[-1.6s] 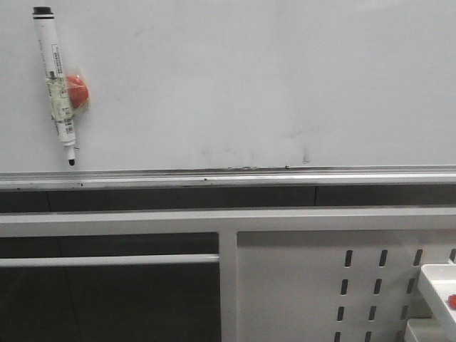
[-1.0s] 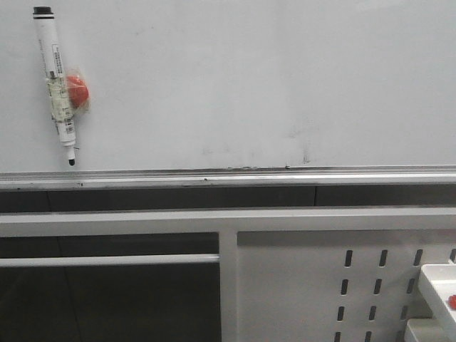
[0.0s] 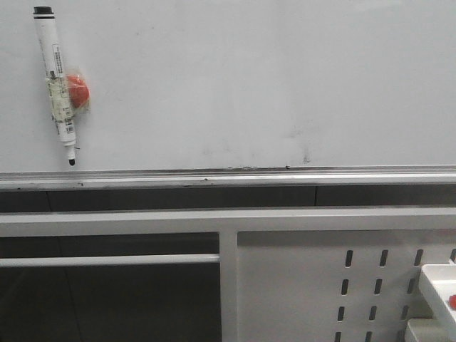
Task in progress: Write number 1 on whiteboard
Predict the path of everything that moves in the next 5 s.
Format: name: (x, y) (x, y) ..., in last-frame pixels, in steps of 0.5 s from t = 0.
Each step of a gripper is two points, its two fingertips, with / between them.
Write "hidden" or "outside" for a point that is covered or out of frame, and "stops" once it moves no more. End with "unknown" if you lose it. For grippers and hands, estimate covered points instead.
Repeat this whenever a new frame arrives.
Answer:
white marker with red magnet: (59, 85) (59, 85) (59, 85) (59, 85) (59, 85) (59, 85) (59, 85) (59, 85) (59, 85) (64, 85) (75, 87)
black robot gripper: outside outside outside outside outside outside (31, 85)/(6, 83) (72, 92)/(46, 80) (95, 98)/(65, 89) (96, 92)/(78, 97) (115, 87)/(109, 97)

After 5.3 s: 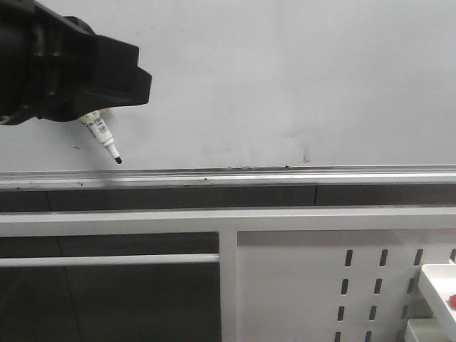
white marker with red magnet: (76, 88) (76, 88) (76, 88) (77, 90) (83, 79) (90, 64) (142, 49) (145, 2) (143, 1) (141, 0) (156, 0)
black robot gripper: (136, 66)/(149, 89) (85, 44)/(96, 88) (109, 57)/(117, 98) (120, 60)/(136, 102) (123, 55)/(141, 97) (125, 48)/(142, 92) (146, 80)/(185, 101) (164, 54)/(142, 39) (163, 49)/(142, 35) (160, 48)/(140, 33) (157, 50)/(138, 34)

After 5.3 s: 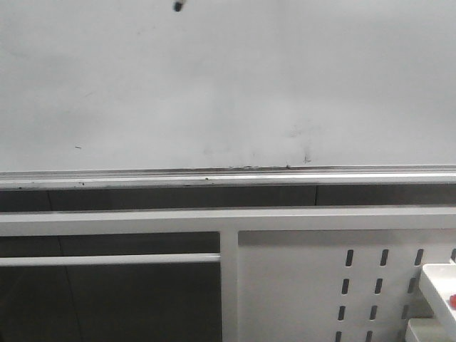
white marker with red magnet: (181, 1) (338, 0) (282, 0) (266, 2) (263, 5) (221, 5) (169, 4) (116, 4) hidden hidden hidden

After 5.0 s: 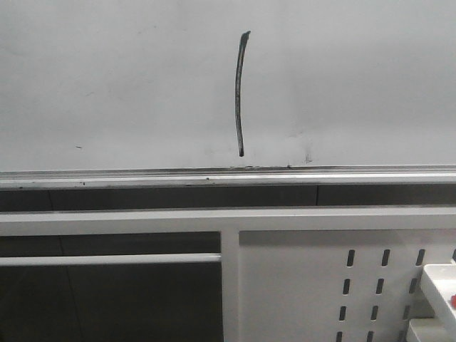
white marker with red magnet: hidden hidden hidden hidden hidden hidden hidden (163, 1) (158, 32) (143, 39) (157, 44)
black robot gripper: outside outside outside outside outside outside outside (187, 0)/(187, 21) (183, 18)/(181, 67) (175, 35)/(166, 72) (191, 43)/(179, 78)

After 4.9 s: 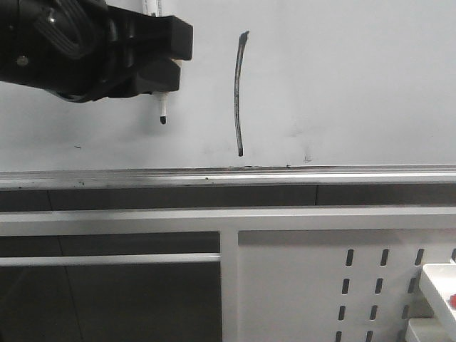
white marker with red magnet: (157, 43) (156, 44) (152, 48) (148, 49) stops
black robot gripper: (191, 43)/(179, 78) (191, 43)/(178, 80) (188, 41)/(175, 83) (184, 37)/(174, 87) (182, 59)/(160, 93) (176, 71)/(124, 84) (170, 41)/(100, 60) outside outside outside outside

